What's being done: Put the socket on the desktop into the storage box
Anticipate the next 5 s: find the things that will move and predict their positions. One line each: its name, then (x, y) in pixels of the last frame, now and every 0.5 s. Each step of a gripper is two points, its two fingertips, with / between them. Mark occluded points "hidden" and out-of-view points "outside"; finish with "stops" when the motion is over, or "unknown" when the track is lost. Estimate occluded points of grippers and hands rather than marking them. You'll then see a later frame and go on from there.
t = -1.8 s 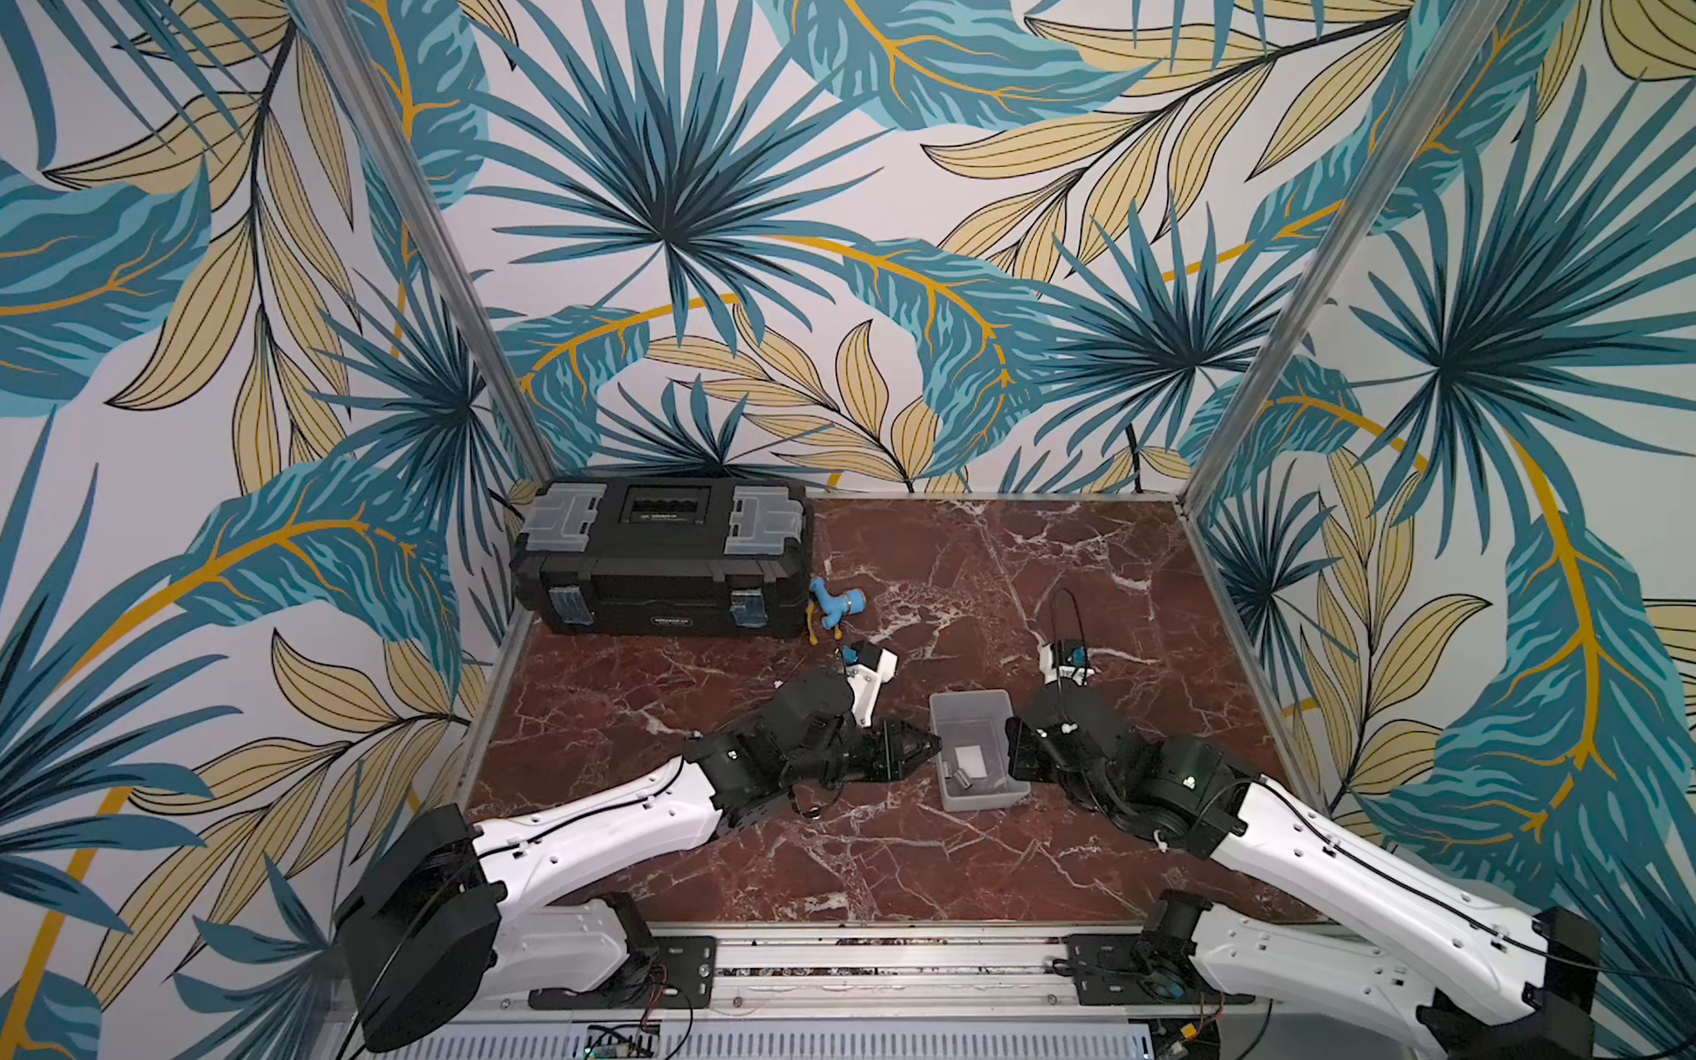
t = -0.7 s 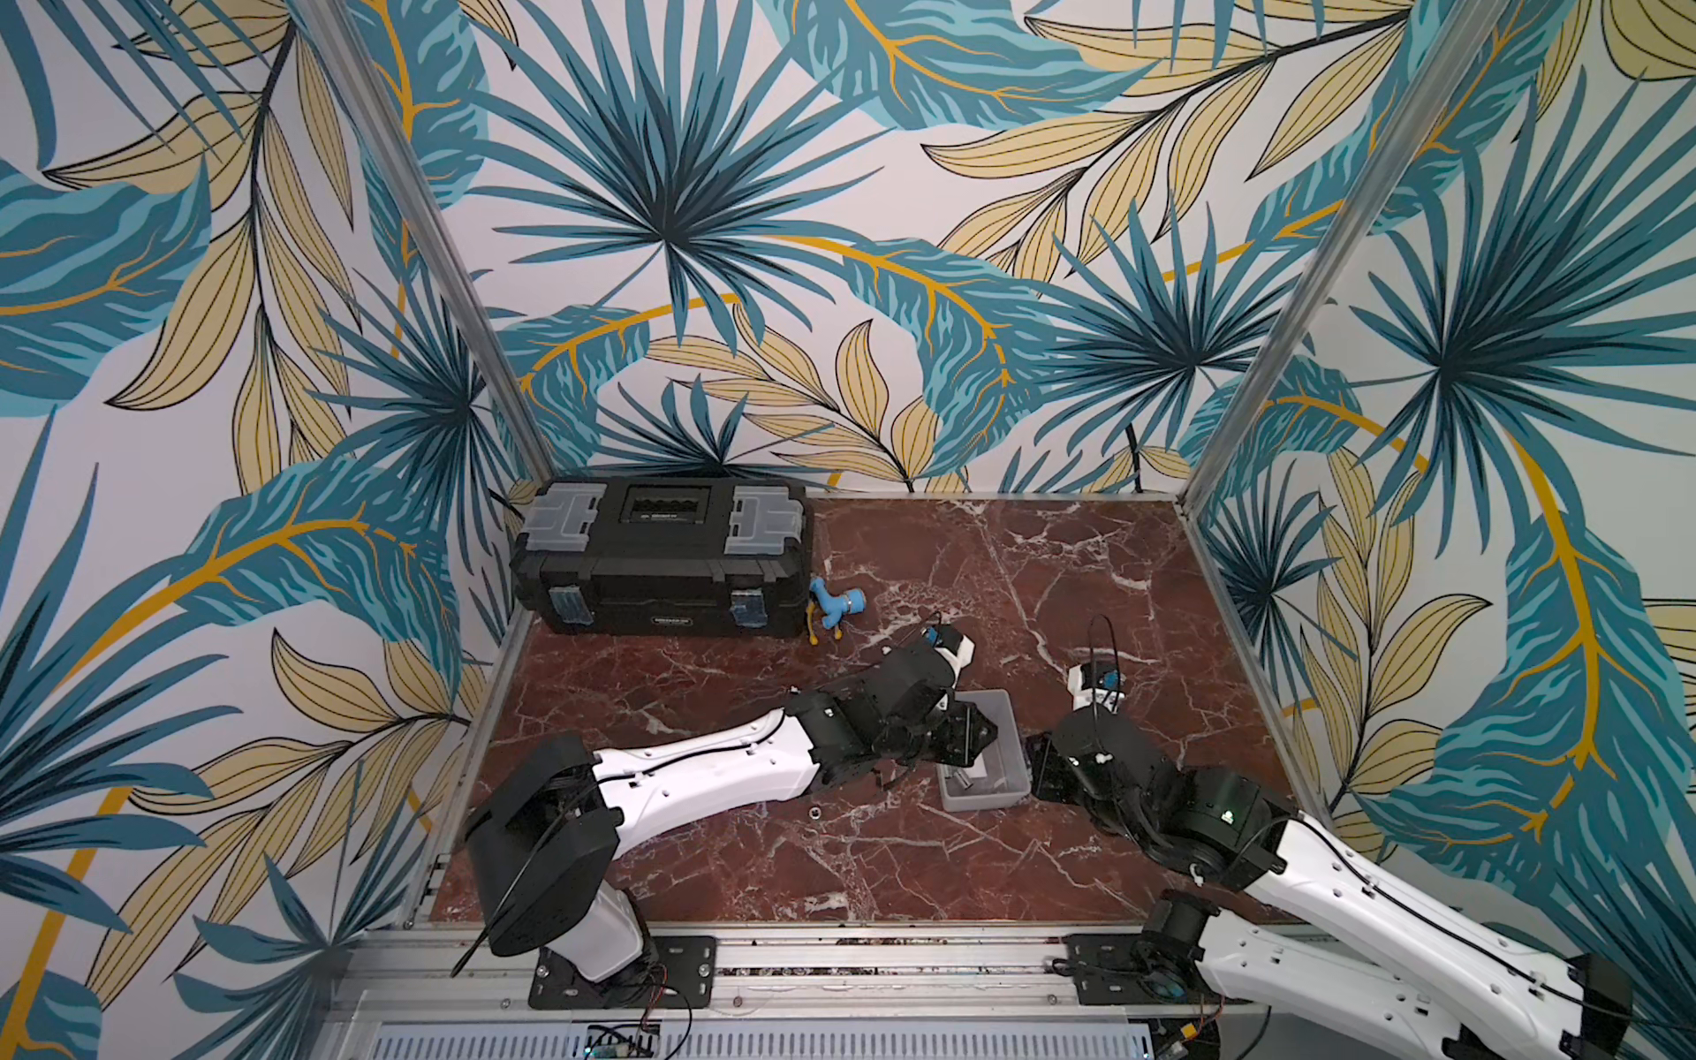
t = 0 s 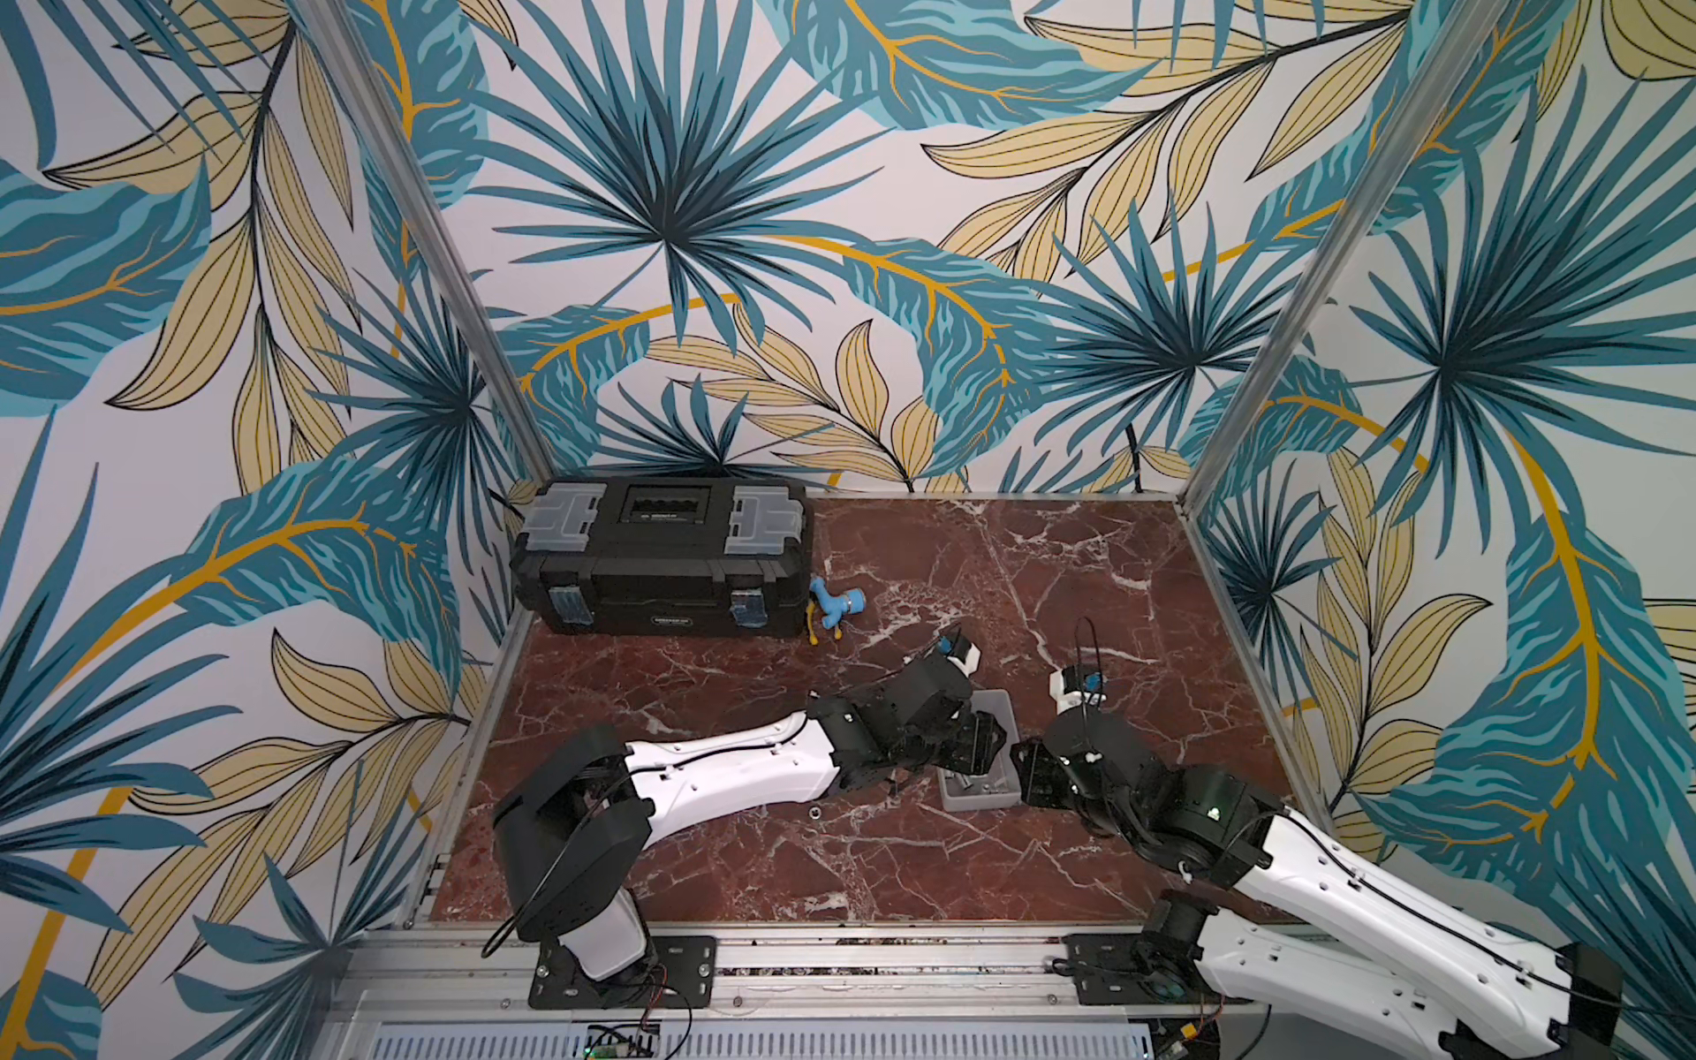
robot's left gripper: (964, 732)/(1001, 740) (840, 692)/(885, 696) (722, 754)/(764, 740) (716, 787)/(753, 767) (720, 801)/(755, 781) (737, 794)/(767, 778) (790, 787)/(808, 783) (840, 757)/(850, 758) (842, 758)/(852, 759) (831, 763)/(843, 764) (827, 764)/(840, 765)
robot's right gripper: (1012, 751)/(1030, 752) (933, 767)/(953, 763) (820, 792)/(858, 779) (804, 811)/(831, 800) (811, 816)/(827, 810) (831, 807)/(841, 803) (891, 757)/(901, 755) (951, 728)/(960, 728) (964, 718)/(972, 720) stops

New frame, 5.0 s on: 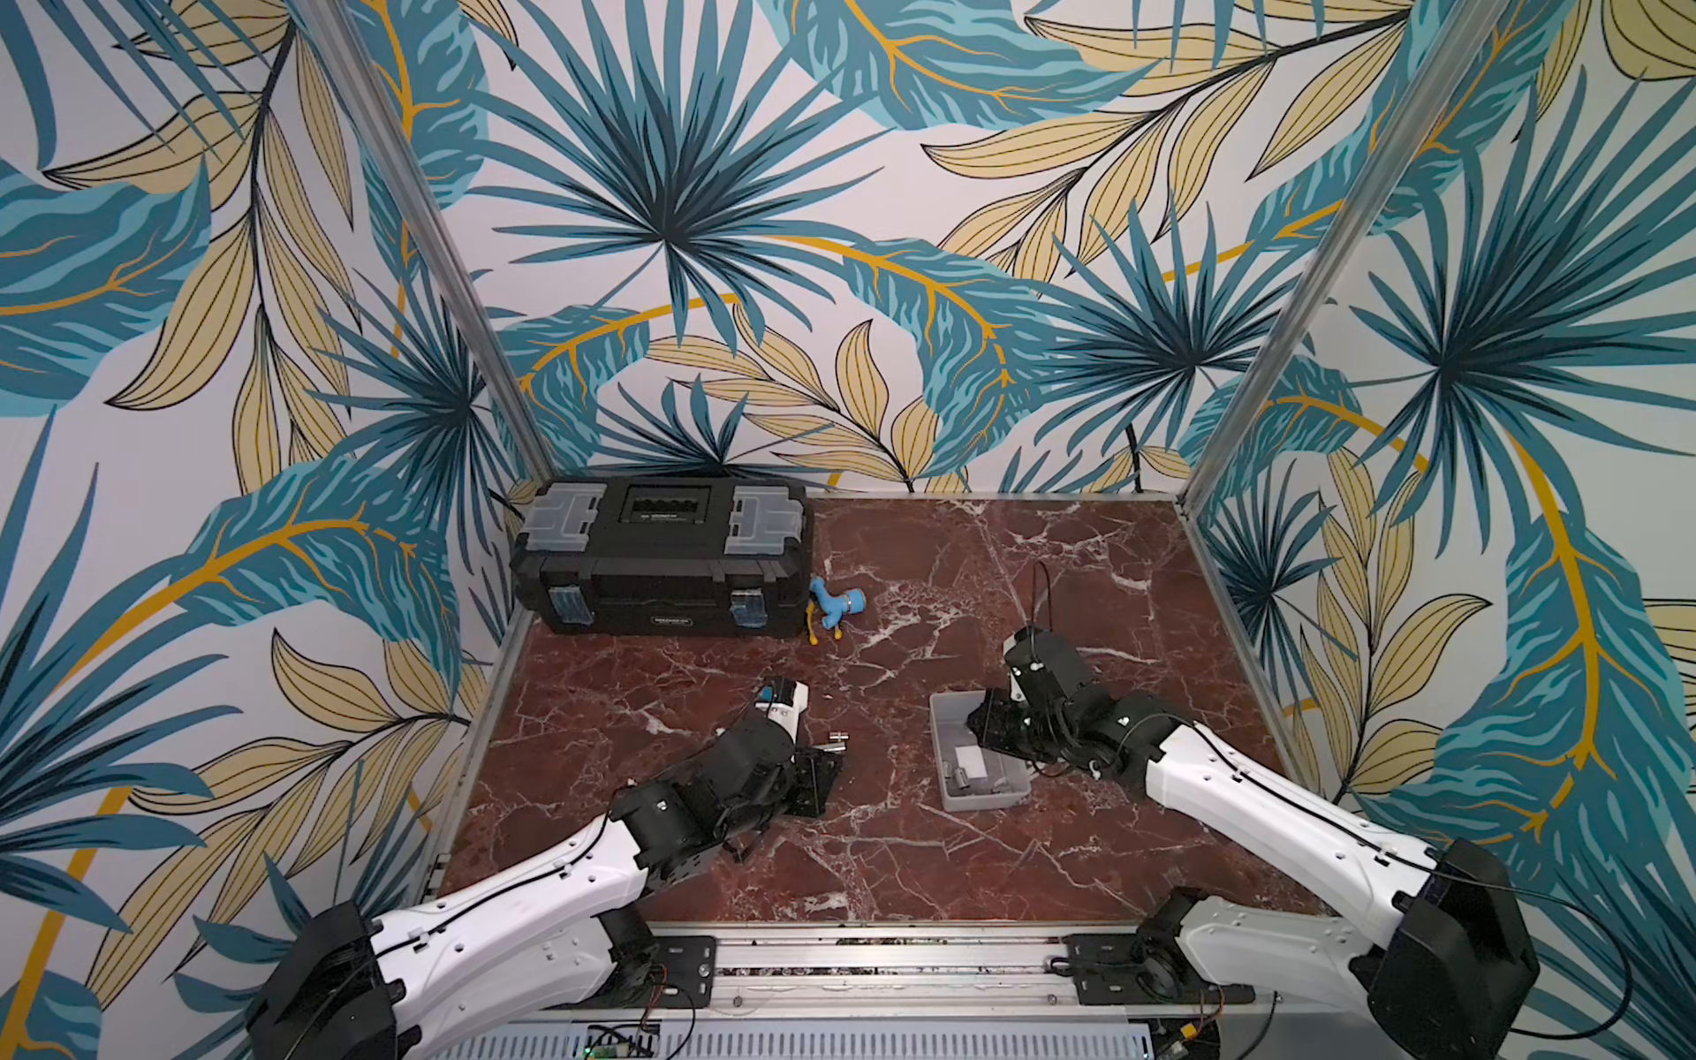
robot's left gripper: (827, 764)/(840, 765) (827, 767)/(840, 768) (826, 769)/(840, 769) (815, 765)/(840, 765) (775, 761)/(806, 756) (763, 760)/(792, 753) (759, 770)/(788, 763) (761, 771)/(789, 763) (763, 772)/(791, 764) (764, 772)/(791, 764) (798, 767)/(824, 761)
robot's right gripper: (970, 721)/(979, 723) (976, 725)/(985, 727) (972, 723)/(988, 726) (929, 724)/(963, 722) (859, 761)/(894, 750) (832, 767)/(860, 759) (831, 768)/(855, 761) (836, 764)/(856, 759) (841, 762)/(853, 759) (845, 763)/(856, 760) (877, 765)/(889, 761)

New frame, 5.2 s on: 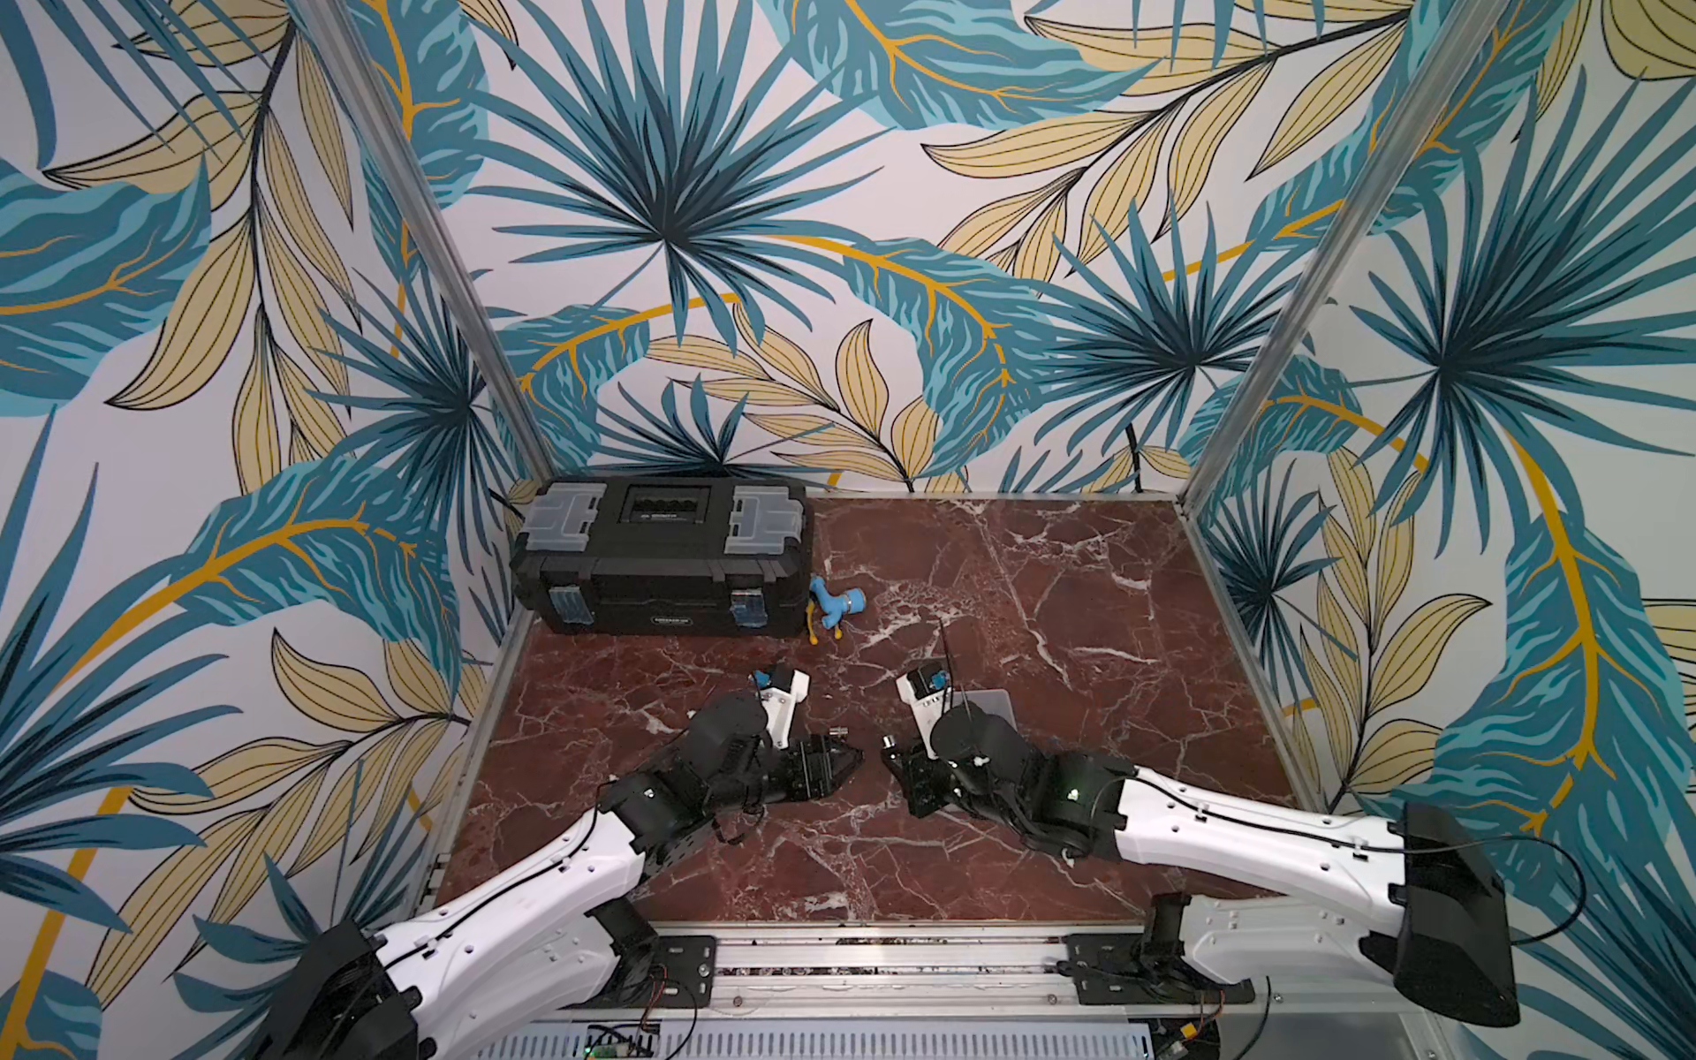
robot's left gripper: (838, 763)/(862, 759) (876, 754)/(894, 750) (885, 756)/(897, 752) (862, 774)/(885, 771) (866, 875)/(880, 880) (878, 866)/(893, 871) (878, 864)/(895, 870) (879, 864)/(895, 870) (879, 864)/(895, 870) (875, 865)/(891, 870) (855, 863)/(870, 867)
robot's right gripper: (884, 755)/(895, 750) (882, 763)/(891, 757) (880, 771)/(889, 764) (934, 747)/(945, 743) (967, 742)/(979, 741) (968, 746)/(980, 745) (968, 747)/(980, 746) (970, 745)/(982, 745) (969, 746)/(987, 745) (922, 790)/(958, 778) (888, 883)/(923, 860)

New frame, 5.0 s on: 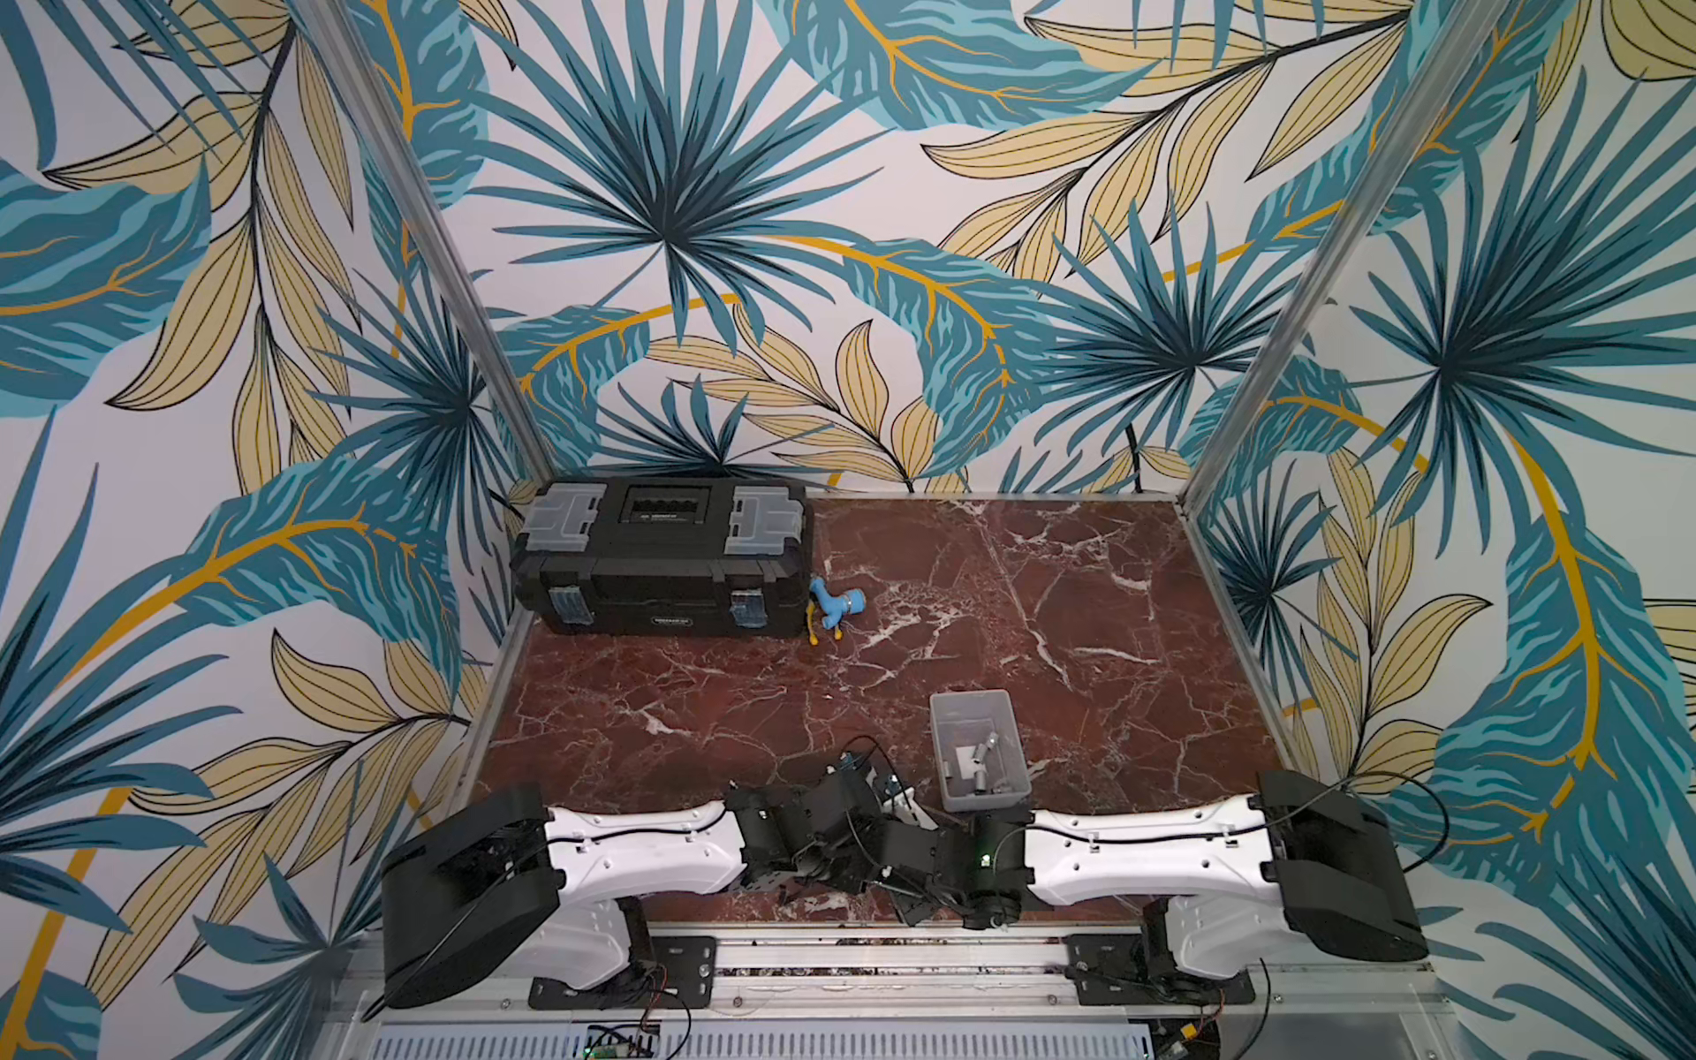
robot's left gripper: (856, 863)/(871, 867) (847, 865)/(862, 868) (844, 865)/(859, 868) (848, 861)/(866, 864) (854, 859)/(872, 862) (854, 858)/(874, 863) (855, 859)/(876, 864) (854, 861)/(878, 868) (860, 850)/(887, 858) (797, 815)/(831, 816) (762, 817)/(797, 810)
robot's right gripper: (888, 881)/(923, 858) (879, 867)/(914, 854) (878, 855)/(903, 850) (884, 849)/(902, 846) (890, 839)/(908, 835) (971, 742)/(989, 742) (1004, 722)/(1022, 724) (1000, 731)/(1018, 734) (968, 744)/(1007, 744) (875, 818)/(916, 803) (841, 822)/(887, 807)

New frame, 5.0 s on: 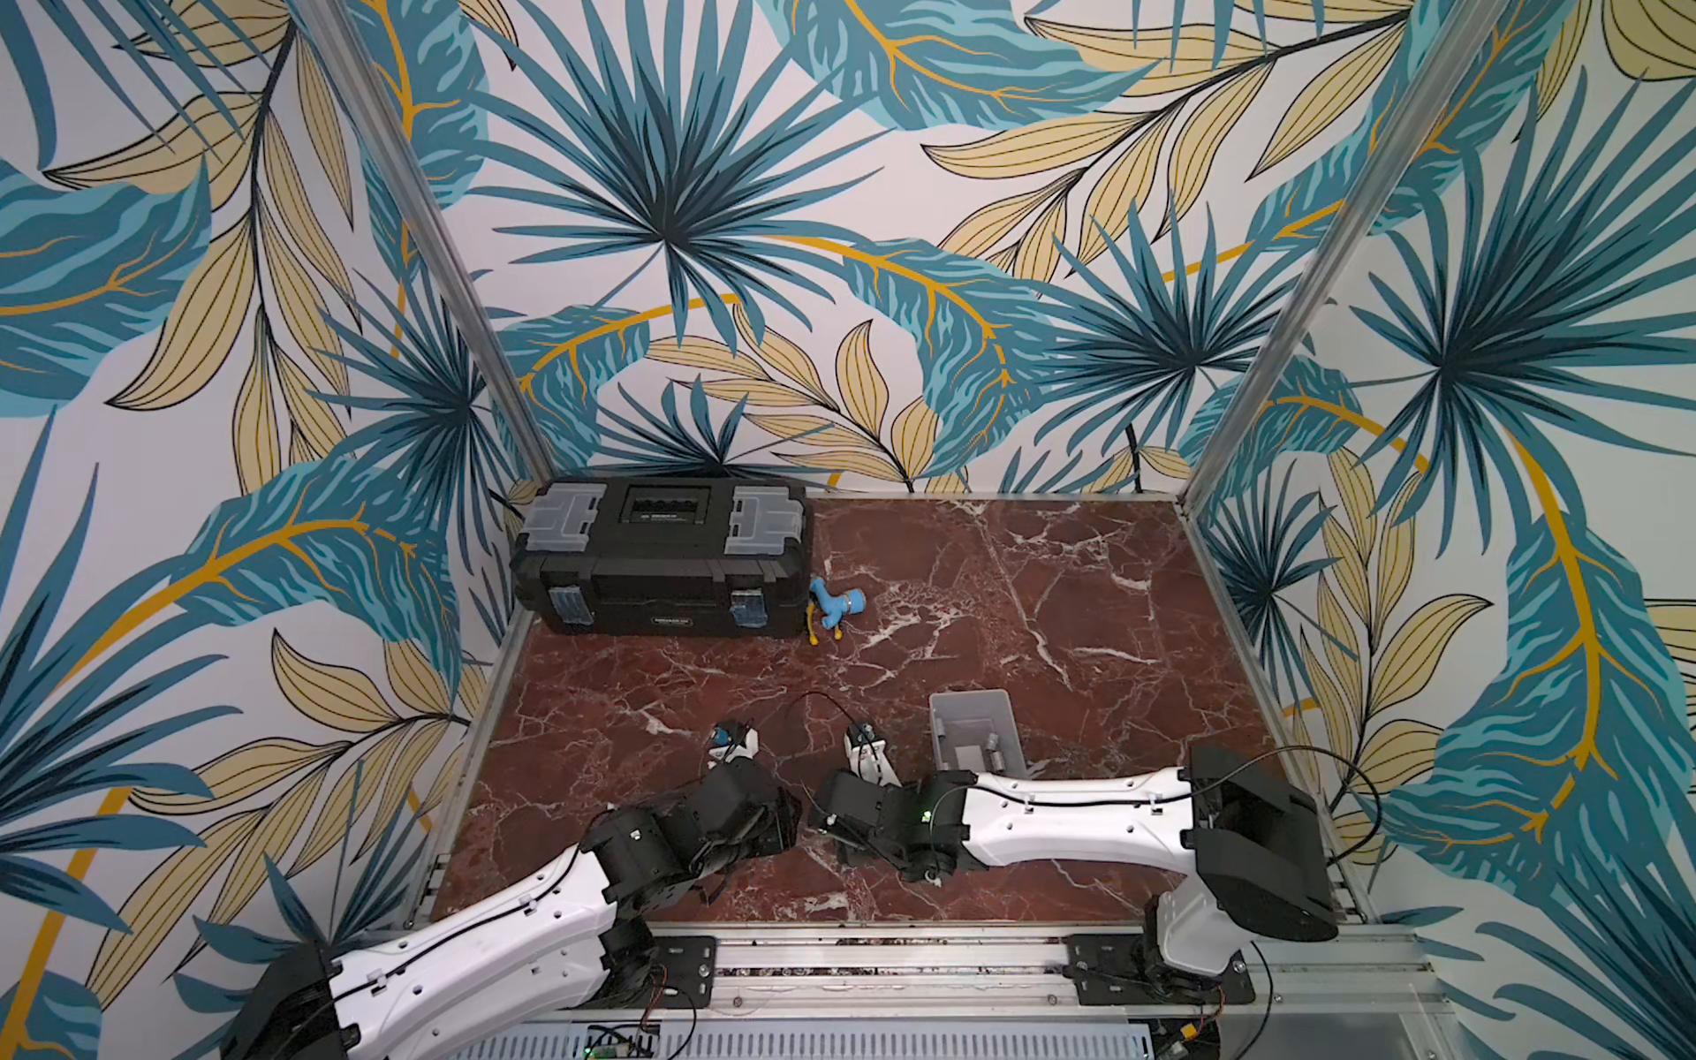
robot's left gripper: (762, 817)/(797, 810) (760, 826)/(795, 819) (761, 826)/(795, 819) (759, 827)/(794, 820) (796, 832)/(829, 829) (845, 902)/(877, 920) (857, 884)/(890, 903) (858, 882)/(871, 889) (815, 823)/(825, 825) (838, 792)/(848, 793) (836, 796)/(846, 796)
robot's right gripper: (841, 822)/(887, 807) (848, 813)/(884, 803) (853, 811)/(881, 803) (856, 818)/(879, 811) (860, 799)/(877, 794) (959, 766)/(978, 765) (975, 769)/(993, 768) (985, 768)/(1004, 768) (979, 750)/(997, 750) (977, 737)/(993, 739) (970, 729)/(985, 733)

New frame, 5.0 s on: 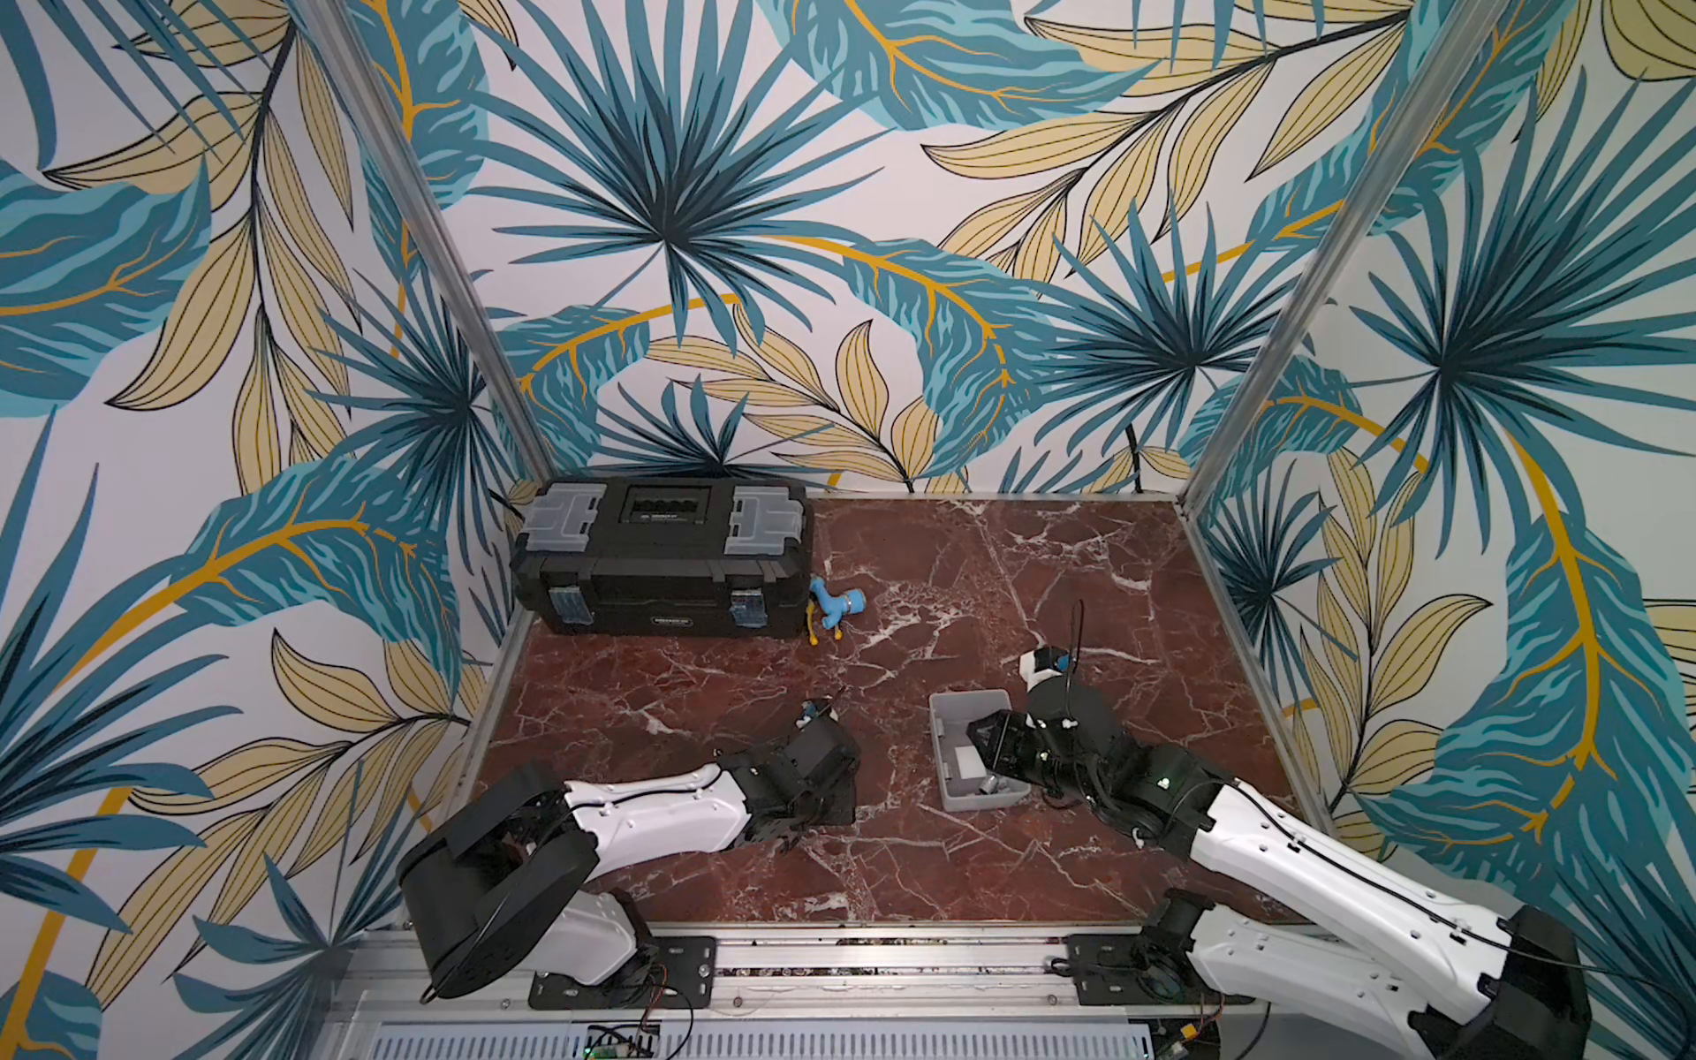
robot's left gripper: (836, 796)/(846, 796) (830, 782)/(839, 781) (816, 797)/(825, 795) (813, 804)/(822, 803) (813, 802)/(823, 801) (825, 781)/(833, 778) (822, 764)/(827, 760) (820, 766)/(826, 762) (820, 770)/(825, 766) (819, 771)/(824, 767) (813, 784)/(839, 773)
robot's right gripper: (970, 729)/(985, 733) (968, 724)/(982, 728) (969, 729)/(985, 733) (968, 729)/(984, 733) (963, 718)/(983, 721) (909, 742)/(939, 734) (832, 779)/(857, 762) (823, 801)/(848, 783) (819, 793)/(836, 781) (819, 794)/(827, 789) (843, 798)/(852, 791)

